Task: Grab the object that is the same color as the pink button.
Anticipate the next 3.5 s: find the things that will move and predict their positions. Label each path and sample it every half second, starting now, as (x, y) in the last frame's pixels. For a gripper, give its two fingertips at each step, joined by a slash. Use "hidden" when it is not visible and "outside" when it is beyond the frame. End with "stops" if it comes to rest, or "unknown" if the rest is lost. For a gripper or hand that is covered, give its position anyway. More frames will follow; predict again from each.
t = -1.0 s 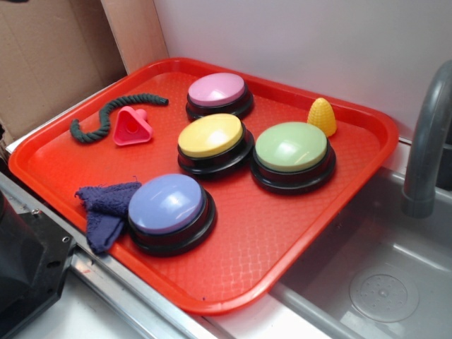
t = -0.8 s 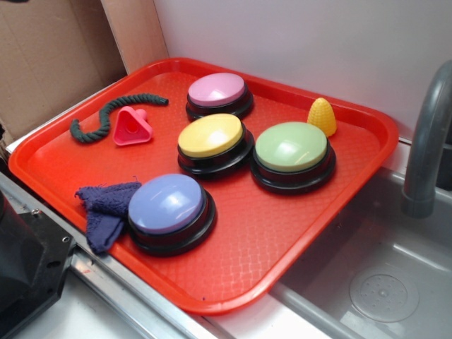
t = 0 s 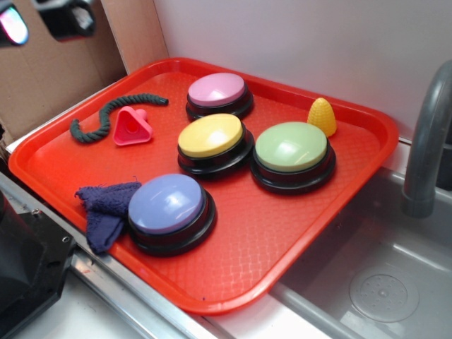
pink triangular plastic toy: (132, 126) (132, 126) (132, 126) (134, 127) (136, 128) (136, 124) (125, 97) (124, 49)
robot's right gripper: (29, 48)/(81, 41) (72, 81)/(125, 69) (110, 102)/(158, 90) (125, 123)/(170, 108) (124, 136)/(163, 123) (135, 135)/(158, 127) (130, 105)/(155, 101) (142, 49)/(166, 50)

